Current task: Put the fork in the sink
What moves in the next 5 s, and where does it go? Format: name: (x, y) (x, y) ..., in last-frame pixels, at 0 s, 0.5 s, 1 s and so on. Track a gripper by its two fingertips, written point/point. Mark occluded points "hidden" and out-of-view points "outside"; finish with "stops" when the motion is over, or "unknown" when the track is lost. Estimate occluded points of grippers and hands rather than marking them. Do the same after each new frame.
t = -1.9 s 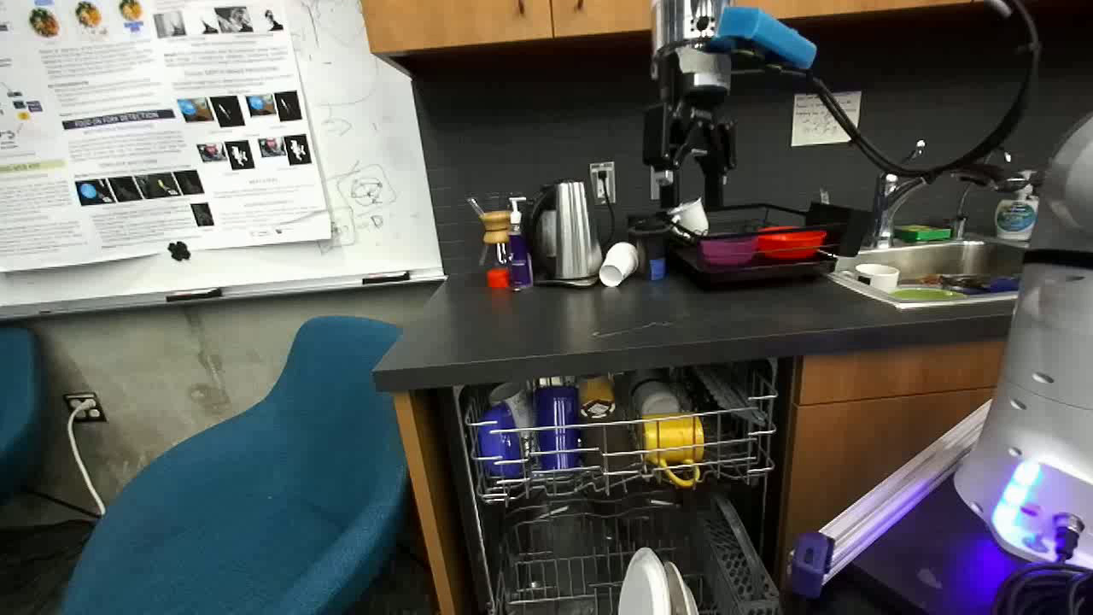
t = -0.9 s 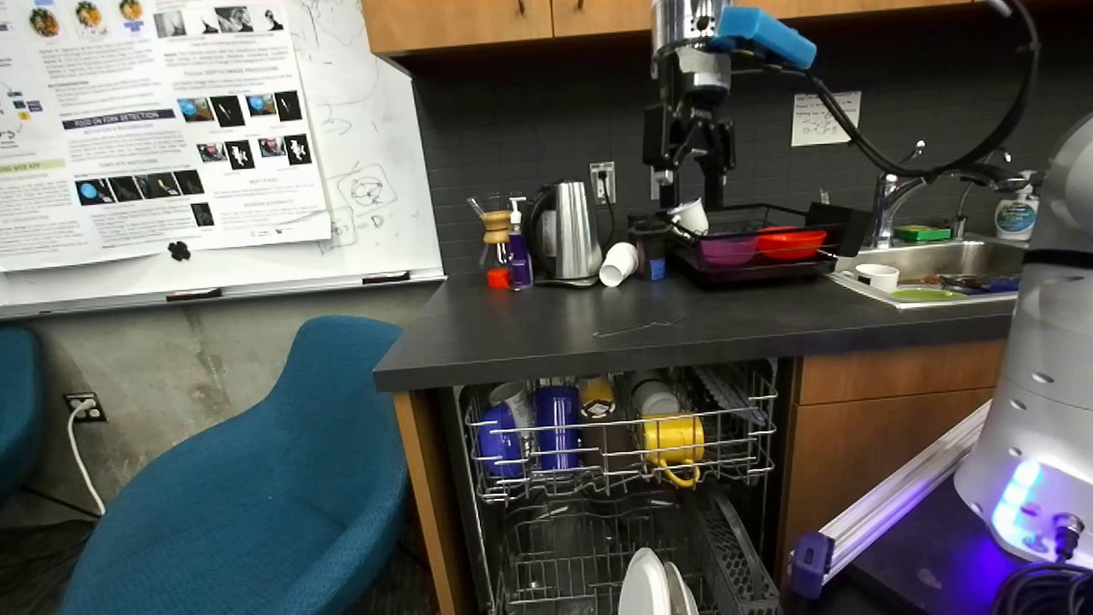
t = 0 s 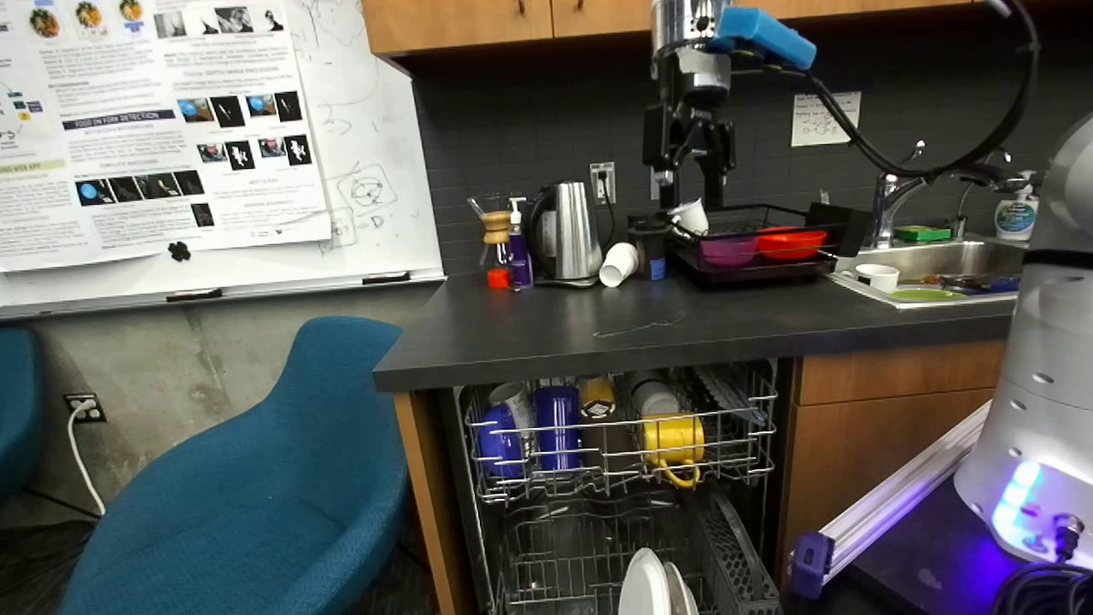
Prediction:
gripper: (712, 210)/(672, 210) (712, 210)/(672, 210) (715, 217)/(675, 218) (693, 230)/(654, 237) (696, 261)/(653, 271) (712, 280)/(663, 288) (717, 282)/(667, 288) (715, 298)/(664, 301) (709, 307)/(660, 309) (690, 312)/(642, 314) (693, 316)/(647, 323)

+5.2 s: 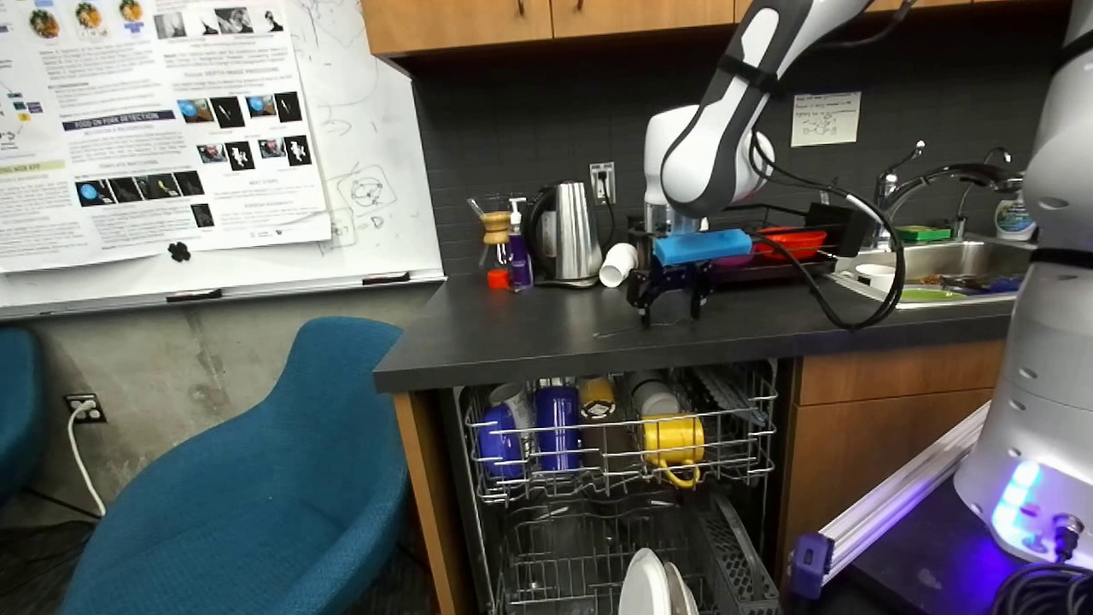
metal fork: (632, 330) (632, 330) (632, 330) (630, 330) (622, 329) (614, 322) (608, 301) (616, 279) (627, 257) (672, 213) (724, 183)
gripper: (693, 319)/(647, 326) (684, 311)/(641, 321) (687, 308)/(646, 321) (680, 313)/(647, 324) (667, 316)/(654, 320) (656, 309)/(648, 311) (640, 269)/(638, 269) (639, 241)/(638, 241) (640, 223)/(639, 223) (690, 172)/(689, 172) (745, 135)/(744, 136)

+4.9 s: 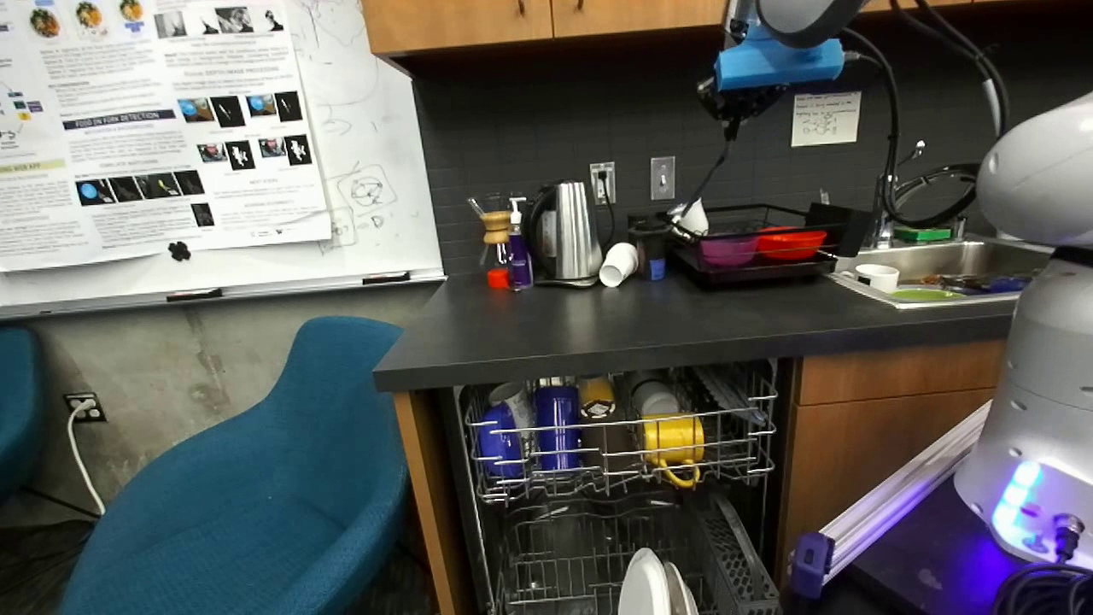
metal fork: (705, 181) (777, 189) (841, 201) (879, 221) (888, 238) (900, 250) (921, 251) (899, 251) (877, 255) (871, 261) hidden
gripper: (729, 138)/(728, 138) (790, 151)/(789, 151) (853, 164)/(852, 164) (900, 176)/(899, 176) (906, 211)/(904, 211) (932, 208)/(931, 208) (945, 211)/(944, 211) (934, 217)/(932, 217) (888, 224)/(887, 224) (876, 235)/(875, 235) (889, 236)/(874, 237)

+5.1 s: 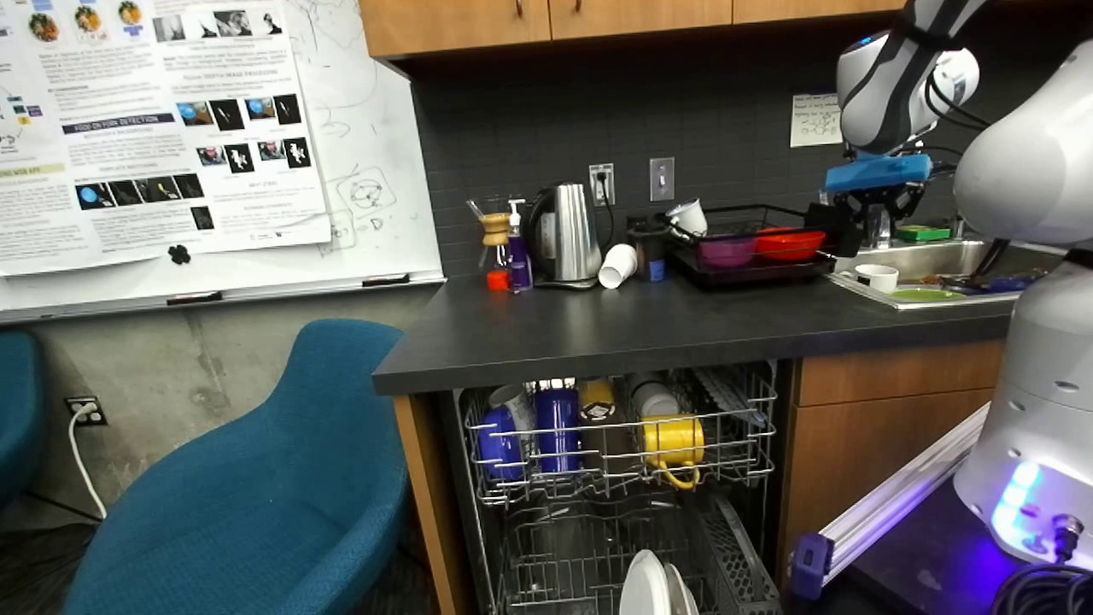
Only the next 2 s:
black dish rack: (762, 244) (745, 247) (738, 248) stops
purple bowl: (728, 249) (706, 252) (696, 253) stops
red bowl: (789, 243) (770, 245) (762, 247) stops
gripper: (893, 236)/(871, 237) (883, 235)/(839, 236) (830, 224)/(777, 221) (815, 213)/(762, 212) (767, 208)/(718, 207)

